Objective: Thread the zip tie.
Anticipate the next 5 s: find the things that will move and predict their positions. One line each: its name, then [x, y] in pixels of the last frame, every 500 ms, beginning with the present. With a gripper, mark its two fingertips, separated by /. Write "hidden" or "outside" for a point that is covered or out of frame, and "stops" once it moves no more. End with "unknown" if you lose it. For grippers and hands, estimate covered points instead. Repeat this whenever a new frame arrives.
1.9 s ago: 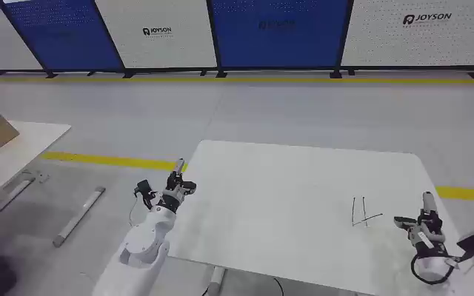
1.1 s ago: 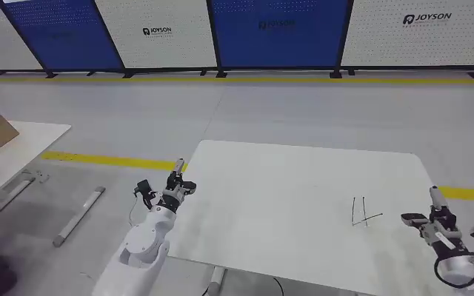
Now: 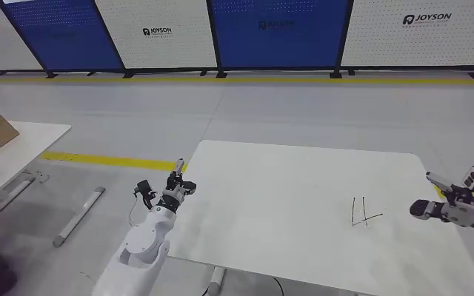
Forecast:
robot's right gripper: [428, 174]/[409, 207] [399, 176]/[404, 210] [392, 186]/[401, 216] [378, 193]/[396, 222] [378, 193]/[396, 222] [380, 202]/[402, 223] [377, 209]/[402, 222] [366, 207]/[386, 219] [367, 207]/[391, 222] [367, 206]/[388, 223] [369, 210]/[381, 220]

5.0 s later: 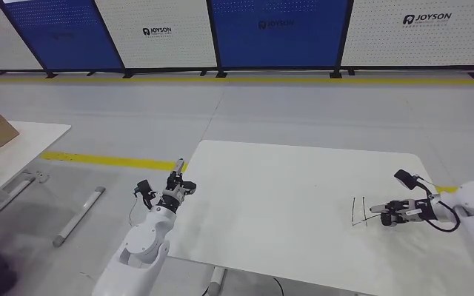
black zip tie: [368, 219] [368, 219] [368, 219] [370, 216] [371, 213] [359, 208] [337, 202] [327, 199] [327, 194] [305, 197] [290, 193]
robot's left gripper: [190, 184]/[181, 158] [190, 184]/[181, 158] [190, 184]/[181, 158] [190, 184]/[181, 158] [190, 184]/[181, 158] [190, 184]/[181, 158] [190, 184]/[181, 158] [209, 180]/[208, 162] [239, 191]/[249, 177] [264, 211]/[275, 197] [269, 213]/[279, 197]
robot's right gripper: [369, 210]/[381, 220] [371, 212]/[380, 220] [371, 212]/[378, 218] [375, 215]/[375, 215] [378, 199]/[378, 200] [377, 206]/[377, 207] [336, 195]/[336, 195] [336, 195]/[336, 195] [336, 194]/[336, 195] [311, 191]/[311, 192] [305, 189]/[305, 189]

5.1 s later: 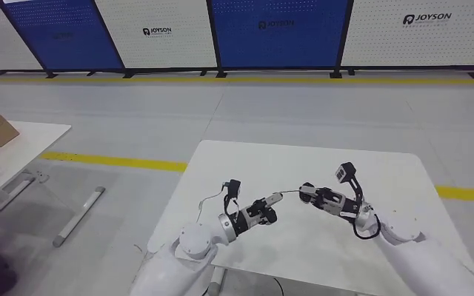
black zip tie: [287, 192] [282, 192] [281, 192] [281, 192] [281, 192] [281, 192] [281, 192] [281, 192] [276, 189] [272, 190] [270, 190]
robot's left gripper: [273, 212]/[281, 194] [276, 206]/[284, 186] [273, 199]/[279, 177] [278, 201]/[283, 177] [278, 199]/[282, 174] [282, 193]/[284, 182] [282, 189]/[282, 188] [284, 189]/[284, 189] [275, 186]/[275, 186] [269, 186]/[269, 186] [269, 186]/[269, 186]
robot's right gripper: [298, 188]/[298, 189] [291, 190]/[291, 190] [291, 190]/[291, 190] [291, 190]/[291, 190] [291, 190]/[291, 190] [291, 190]/[291, 190] [291, 190]/[291, 190] [291, 189]/[290, 190] [314, 174]/[306, 193] [328, 173]/[316, 193] [328, 173]/[316, 193]

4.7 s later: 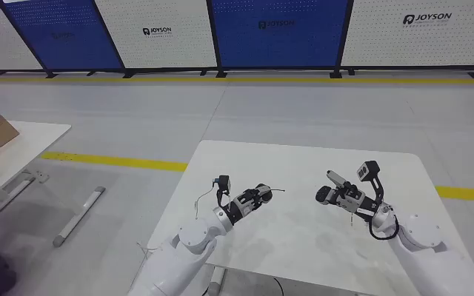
black zip tie: [270, 190] [270, 190] [271, 196] [272, 203] stops
robot's left gripper: [269, 186]/[269, 186] [269, 186]/[269, 186] [269, 186]/[269, 186] [272, 196]/[272, 196] [271, 202]/[271, 202] stops
robot's right gripper: [328, 173]/[316, 193] [328, 173]/[316, 193] [328, 173]/[316, 193] [328, 173]/[316, 193] [323, 177]/[313, 195] [346, 168]/[353, 195] [342, 168]/[354, 191] [332, 186]/[366, 198] [331, 186]/[367, 196] [336, 202]/[373, 193] [335, 209]/[370, 203]

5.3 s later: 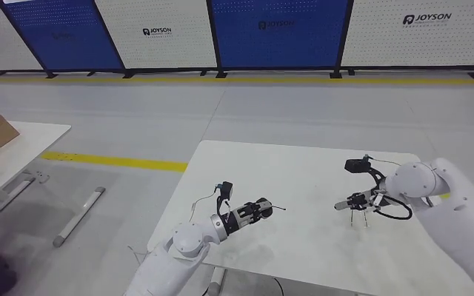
black zip tie: [272, 206] [272, 206] [272, 206] [272, 206] [272, 206] [272, 206] [272, 206] [272, 206] [269, 196] [266, 186] [264, 185]
robot's left gripper: [271, 202]/[271, 202] [271, 202]/[271, 202] [271, 202]/[271, 202] [271, 202]/[271, 202] [271, 202]/[271, 202] [271, 202]/[271, 202] [271, 202]/[271, 202] [271, 202]/[271, 202] [271, 202]/[271, 202] [263, 181]/[263, 181] [262, 182]/[262, 182]
robot's right gripper: [334, 209]/[369, 205] [335, 206]/[374, 206] [344, 211]/[367, 213] [346, 211]/[366, 213] [345, 212]/[362, 214] [344, 212]/[358, 214] [341, 209]/[359, 211] [342, 195]/[359, 197] [353, 211]/[375, 208] stops

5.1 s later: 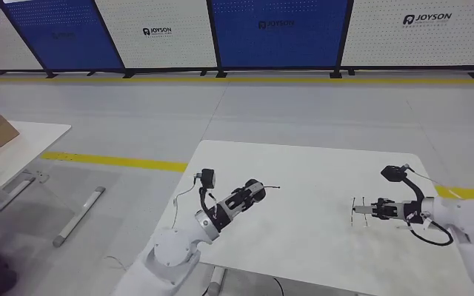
black zip tie: [264, 186] [267, 205] [267, 202] [267, 199] [268, 197] [271, 197] [272, 198] stops
robot's left gripper: [262, 183]/[262, 183] [268, 202]/[268, 201] [271, 192]/[271, 191] [254, 178]/[254, 178] [269, 195]/[269, 195] stops
robot's right gripper: [353, 211]/[377, 208] [353, 211]/[377, 208] [353, 211]/[377, 208] [353, 211]/[377, 208] [353, 211]/[377, 208] [353, 211]/[377, 208] [353, 211]/[377, 208] [353, 211]/[377, 208] [346, 218]/[377, 213] [343, 224]/[374, 217] [340, 220]/[370, 214]

